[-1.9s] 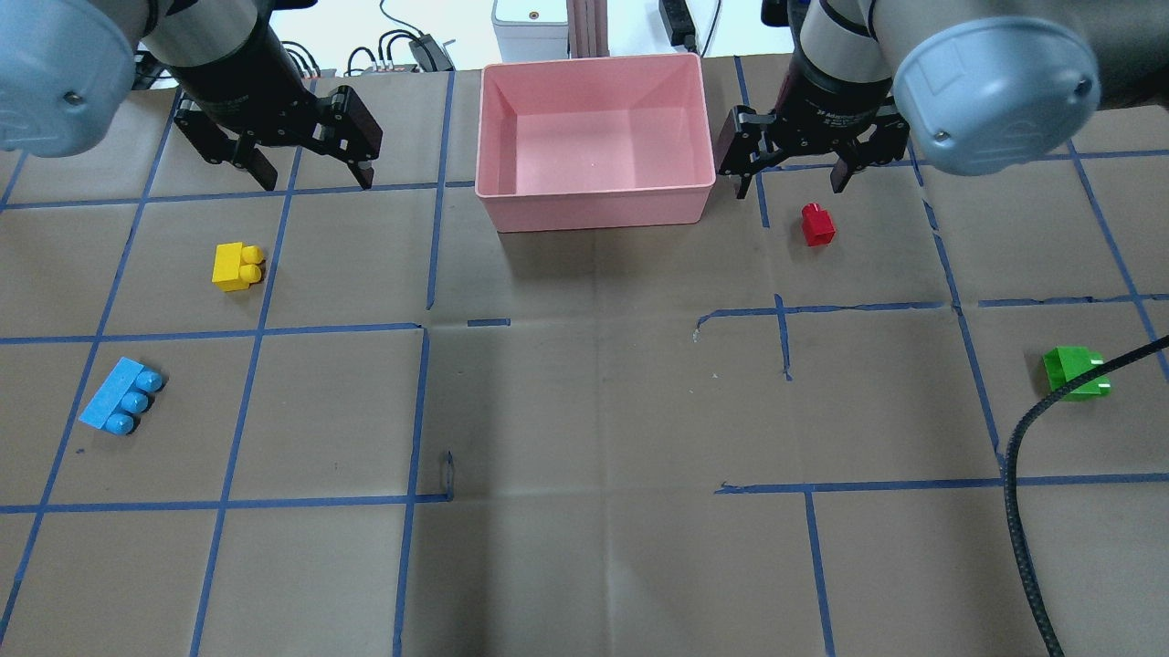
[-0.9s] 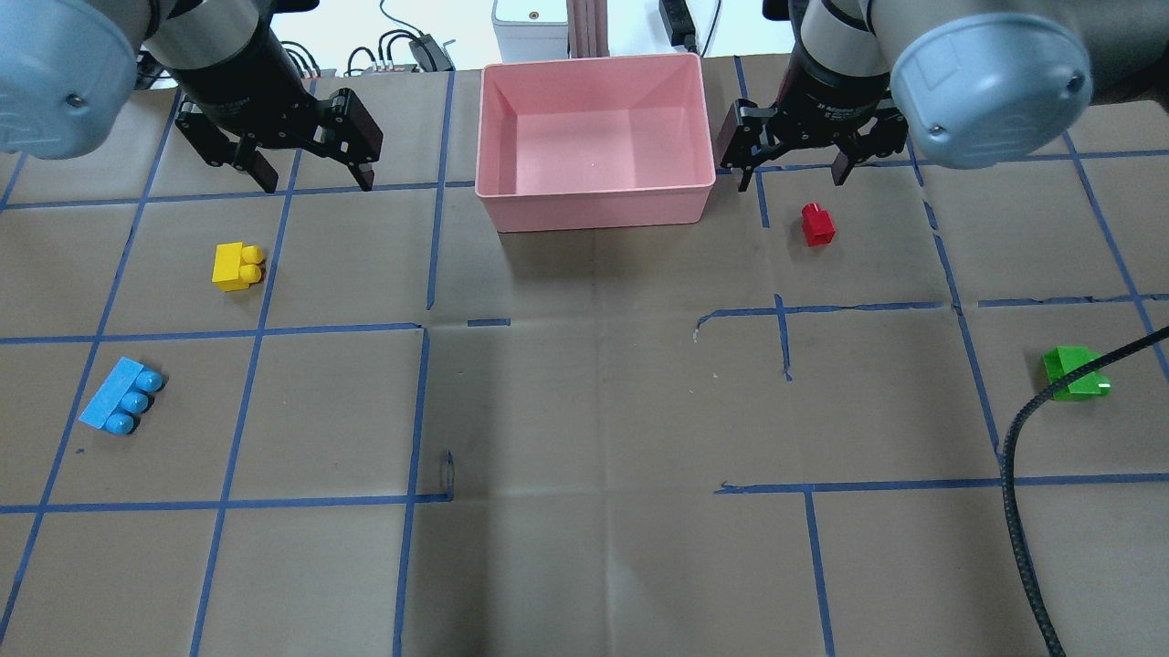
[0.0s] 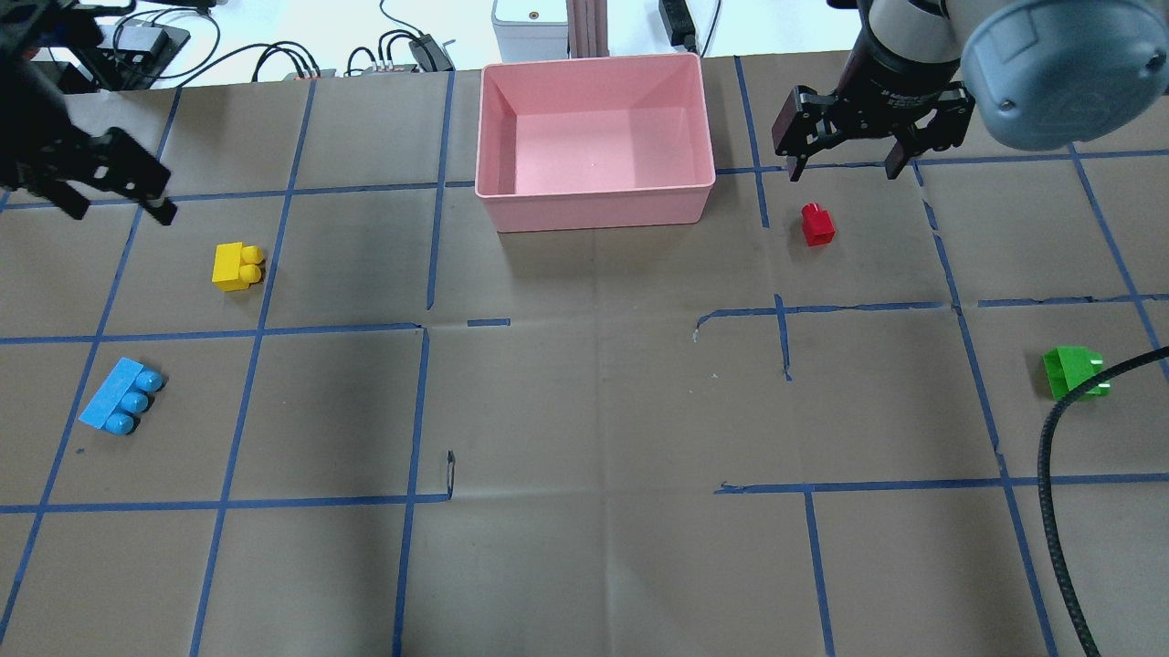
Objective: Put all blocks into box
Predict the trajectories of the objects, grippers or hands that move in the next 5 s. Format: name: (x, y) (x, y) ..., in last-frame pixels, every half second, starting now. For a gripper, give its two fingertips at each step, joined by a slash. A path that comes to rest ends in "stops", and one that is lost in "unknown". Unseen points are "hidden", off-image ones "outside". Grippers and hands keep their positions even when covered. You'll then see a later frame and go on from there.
blue block: (122, 396) (122, 396) (122, 396) (122, 396) (122, 396) (122, 396) (122, 396) (119, 395) (66, 352) (25, 304) (109, 228)
green block: (1076, 372) (1076, 372) (1076, 372) (1076, 372) (1076, 372) (1076, 372) (1076, 372) (1076, 372) (1080, 372) (1081, 370) (1054, 311)
robot's left gripper: (85, 219)/(165, 223) outside outside/(14, 342) (32, 347)/(81, 374) (77, 362)/(127, 386) (105, 375)/(152, 393) (117, 383)/(158, 399) (122, 385)/(152, 397) (70, 344)/(105, 357) (7, 266)/(47, 271) (59, 184)/(106, 179)
robot's right gripper: (794, 175)/(883, 174) (825, 175)/(913, 171) (983, 205)/(1068, 195) (1102, 254)/outside (1078, 312)/(1154, 309) (1066, 345)/(1139, 342) (1056, 353)/(1126, 351) (1056, 377)/(1125, 376) (1063, 387)/(1118, 386) (1084, 383)/(1103, 382) (1137, 337)/(1150, 335)

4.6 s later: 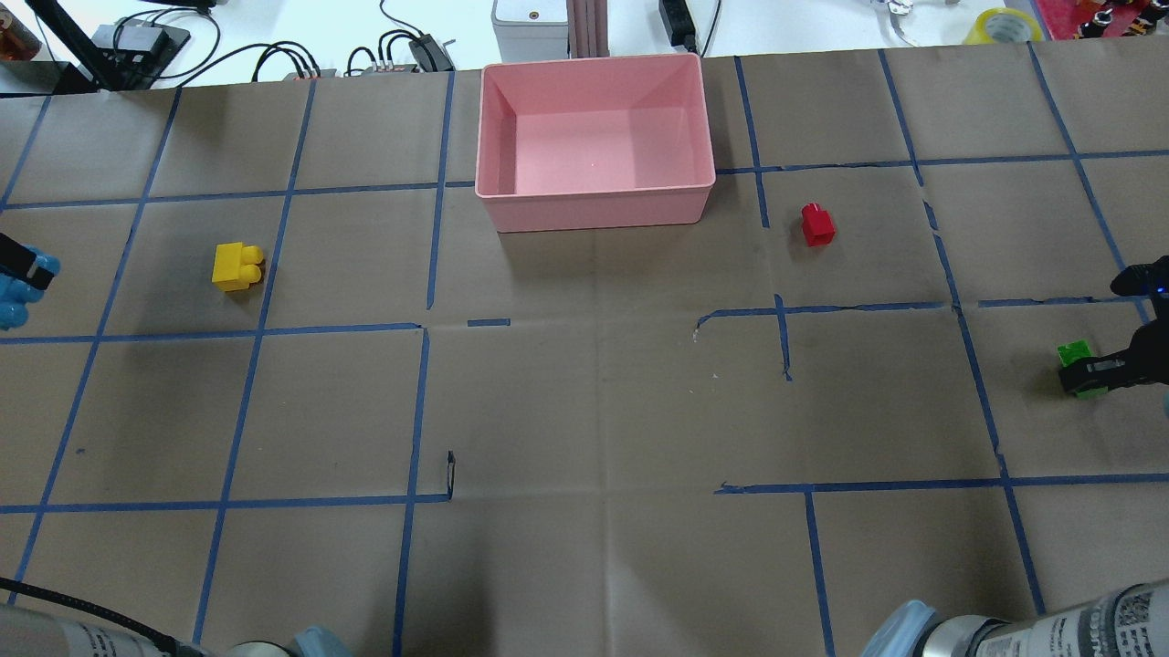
blue block: (16, 290) (147, 202) (278, 114) (321, 97) (329, 96) (338, 93) (390, 80) (488, 72) (533, 110) (533, 122) (533, 133)
green block: (1081, 369) (1042, 287) (1003, 204) (835, 141) (710, 101) (624, 129) (621, 150) stops
robot's left gripper: (4, 240)/(47, 241) (102, 166)/(150, 159) (265, 108)/(315, 98) (310, 92)/(360, 83) (314, 95)/(363, 86) (319, 90)/(368, 81) (369, 76)/(414, 63) (470, 73)/(513, 59) (515, 113)/(555, 101) (507, 107)/(567, 87) (420, 64)/(491, 44)
robot's right gripper: (1099, 374)/(1112, 372) (1140, 319)/(1153, 316) (1020, 231)/(1032, 227) (784, 156)/(793, 153) (683, 97)/(692, 92) (634, 97)/(663, 76) (669, 113)/(713, 86) (772, 133)/(826, 103) (798, 173)/(866, 163) (789, 192)/(852, 189) (785, 219)/(842, 216)

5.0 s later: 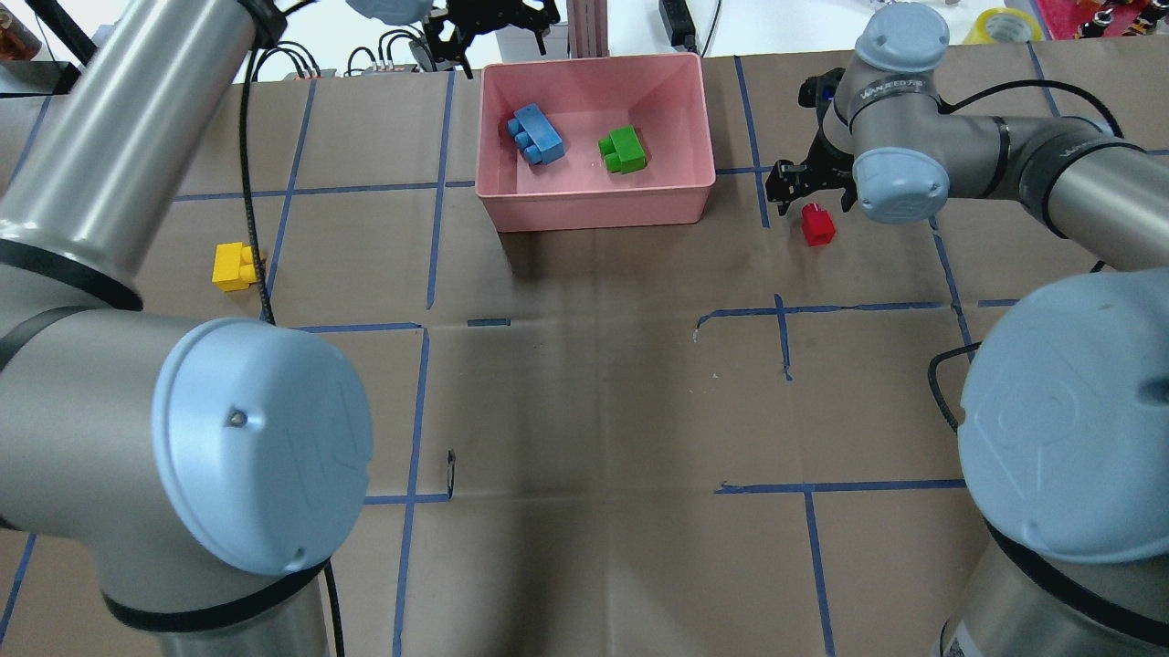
red block: (816, 224) (816, 224) (816, 224) (819, 221) (818, 187) (766, 91) (641, 50) (606, 80) (570, 109) (561, 117) (561, 117)
yellow block: (237, 266) (237, 266) (237, 266) (237, 266) (237, 266) (237, 266) (234, 263) (213, 242) (192, 221) (252, 160) (340, 85)
robot's left gripper: (423, 65)/(493, 44) (268, 73)/(344, 61) (161, 105)/(237, 98) (113, 167)/(182, 160) (169, 224)/(231, 220) (199, 255)/(258, 248) (212, 265)/(268, 257) (221, 269)/(264, 263) (194, 236)/(234, 231) (147, 148)/(192, 143) (282, 73)/(330, 64)
robot's right gripper: (784, 219)/(842, 215) (797, 231)/(847, 227) (799, 234)/(847, 229) (810, 232)/(834, 229) (821, 190)/(845, 187) (754, 101)/(776, 95) (622, 54)/(642, 45) (574, 56)/(601, 41) (595, 82)/(647, 59) (658, 79)/(719, 55) (721, 81)/(801, 67)

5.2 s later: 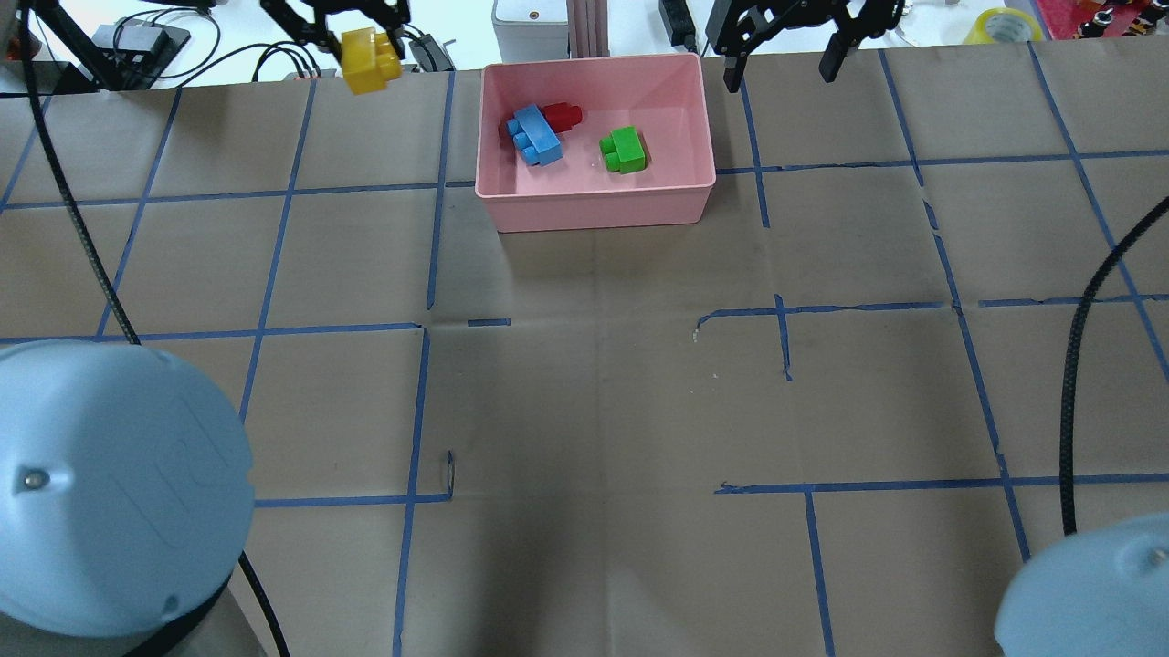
yellow block: (369, 60) (455, 89) (540, 117) (540, 137) (532, 189) stops
robot's left gripper: (353, 69)/(401, 58) (505, 92)/(550, 80) (528, 120)/(568, 112) (511, 114)/(567, 102) (401, 75)/(476, 65) (278, 131)/(363, 130) (262, 202)/(350, 205) stops
robot's right gripper: (732, 91)/(818, 81) (756, 172)/(846, 167) (771, 242)/(863, 236) (774, 258)/(865, 253) (772, 260)/(863, 255) (771, 261)/(862, 256) (770, 260)/(861, 255) (770, 260)/(860, 255) (765, 268)/(853, 265) (794, 266)/(886, 262) (816, 243)/(919, 239)

